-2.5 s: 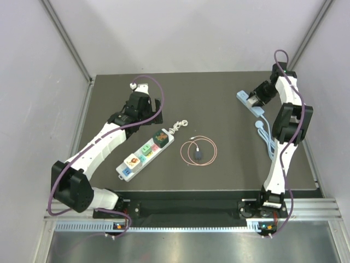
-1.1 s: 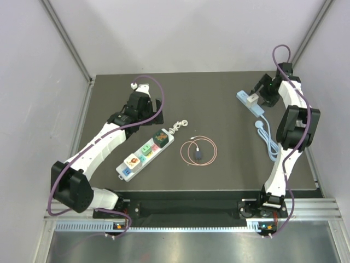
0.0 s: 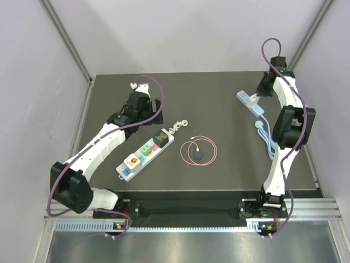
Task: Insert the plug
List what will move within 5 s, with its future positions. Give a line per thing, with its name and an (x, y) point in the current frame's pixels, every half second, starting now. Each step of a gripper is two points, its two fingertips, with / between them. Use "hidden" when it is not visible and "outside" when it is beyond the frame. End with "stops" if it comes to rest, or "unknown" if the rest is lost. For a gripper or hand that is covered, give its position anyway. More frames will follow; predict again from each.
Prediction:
dark blue charger plug: (198, 155) (198, 155) (198, 155) hidden hidden hidden hidden (202, 157) (197, 149) stops
robot's left gripper: (143, 118)/(162, 117) (149, 119)/(166, 120) (182, 134)/(193, 138) (188, 148)/(198, 150) (191, 154)/(200, 156) (195, 155)/(200, 157) (202, 152)/(205, 154) (201, 158)/(202, 160) (197, 150)/(198, 152) stops
robot's right gripper: (257, 96)/(257, 96) (259, 90)/(261, 91) (246, 116)/(261, 125) (243, 119)/(258, 129) (241, 121)/(255, 130) (236, 123)/(250, 131) (215, 127)/(220, 127) (207, 141)/(207, 136) (209, 136)/(211, 132) (203, 144)/(203, 140) (199, 145)/(198, 143)

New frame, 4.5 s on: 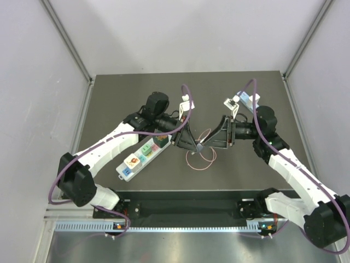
dark blue charger plug: (198, 147) (198, 147) (197, 147) (198, 144) (207, 124) (232, 90) (235, 84) hidden hidden hidden hidden
thin pink cable: (201, 151) (200, 151) (200, 151) (201, 150) (201, 151) (220, 136) (223, 125) (223, 120) (224, 120) (222, 121) (221, 123)
robot's left gripper: (198, 148)/(198, 150) (199, 148)/(198, 150) (199, 148)/(198, 150) (198, 146)/(198, 151) (193, 142)/(197, 150) (173, 132)/(187, 141) (167, 129)/(182, 138) (168, 131)/(183, 139) stops
robot's right gripper: (203, 144)/(203, 140) (199, 145)/(198, 143) (198, 145)/(198, 144) (200, 140)/(200, 139) (210, 121)/(211, 122) (233, 87)/(237, 88) (238, 84)/(242, 85) (245, 89)/(248, 91) (248, 94)/(251, 96) (250, 98)/(253, 100) (247, 91)/(250, 93)

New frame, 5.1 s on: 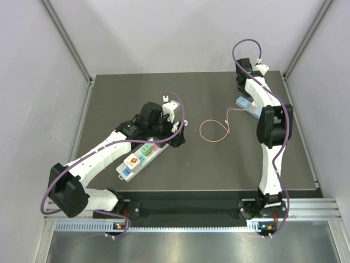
robot's right gripper: (246, 93)/(249, 95) (244, 95)/(247, 97) (244, 96)/(247, 98) (244, 97)/(247, 99) (244, 97)/(247, 99) (243, 97)/(246, 99) (242, 98)/(245, 99) (241, 98)/(244, 100) (237, 98)/(243, 103) (228, 98)/(240, 105) (240, 87)/(240, 87)

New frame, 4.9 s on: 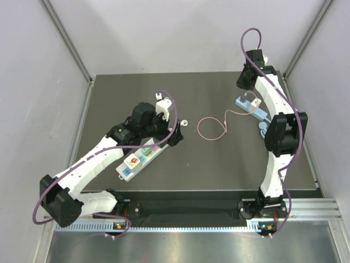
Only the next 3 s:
robot's left gripper: (168, 129)/(183, 137) (166, 128)/(182, 137) (167, 129)/(182, 138) (167, 129)/(182, 138) (167, 129)/(182, 138) (167, 128)/(182, 136) (167, 113)/(184, 119)
robot's right gripper: (239, 87)/(240, 88) (239, 94)/(239, 94) (239, 97)/(239, 97) (242, 89)/(242, 89) (245, 96)/(245, 96) (243, 90)/(243, 90) (234, 104)/(252, 108)

